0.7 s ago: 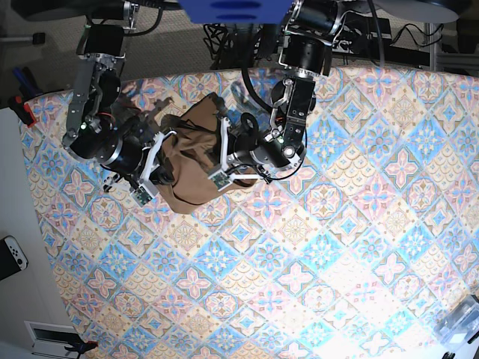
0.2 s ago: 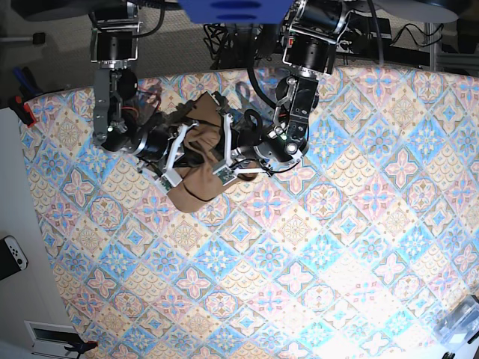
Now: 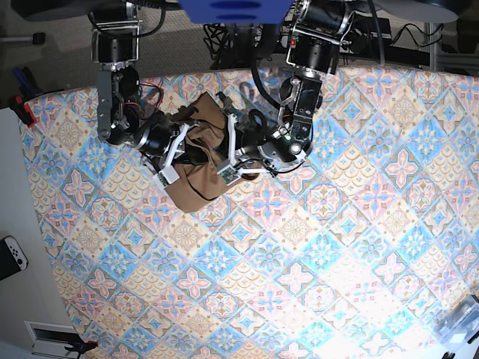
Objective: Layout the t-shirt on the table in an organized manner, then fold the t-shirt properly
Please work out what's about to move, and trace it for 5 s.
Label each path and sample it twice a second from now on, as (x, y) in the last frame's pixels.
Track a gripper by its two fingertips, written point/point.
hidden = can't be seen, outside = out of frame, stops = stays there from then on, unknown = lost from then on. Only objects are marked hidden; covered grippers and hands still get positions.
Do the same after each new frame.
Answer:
brown t-shirt: (205, 159) (203, 159) (201, 159) (202, 164) (205, 172) (204, 173) (198, 174) (182, 177) (166, 179) (153, 180) (151, 181)
robot's left gripper: (215, 152)/(215, 152) (227, 159)/(227, 159) (190, 110)/(190, 109) (221, 132)/(221, 132) (240, 181)/(240, 181) (272, 178)/(272, 177) (247, 140)/(246, 139) (236, 168)/(236, 168) (204, 188)/(204, 187) (191, 212)/(188, 210) (200, 206)/(200, 205)
robot's right gripper: (199, 150)/(199, 150) (195, 150)/(195, 150) (136, 182)/(136, 182) (134, 168)/(134, 168) (135, 167)/(135, 167) (134, 157)/(134, 157) (134, 157)/(134, 157) (125, 153)/(125, 153) (126, 151)/(126, 151) (127, 134)/(127, 134) (117, 136)/(117, 136)

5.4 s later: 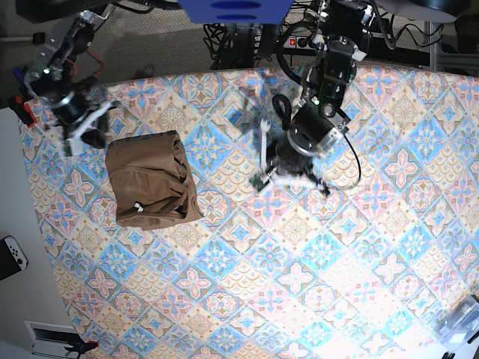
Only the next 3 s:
robot's left gripper: (259, 186)/(258, 186) (270, 94)/(270, 93) (327, 54)/(326, 53) (326, 26)/(326, 25) (326, 17)/(326, 17) (332, 27)/(332, 27) (325, 28)/(325, 28)
robot's right gripper: (102, 136)/(102, 136) (82, 103)/(82, 103) (78, 73)/(78, 73) (92, 48)/(92, 48) (125, 31)/(125, 31) (169, 25)/(169, 25) (157, 14)/(157, 14)

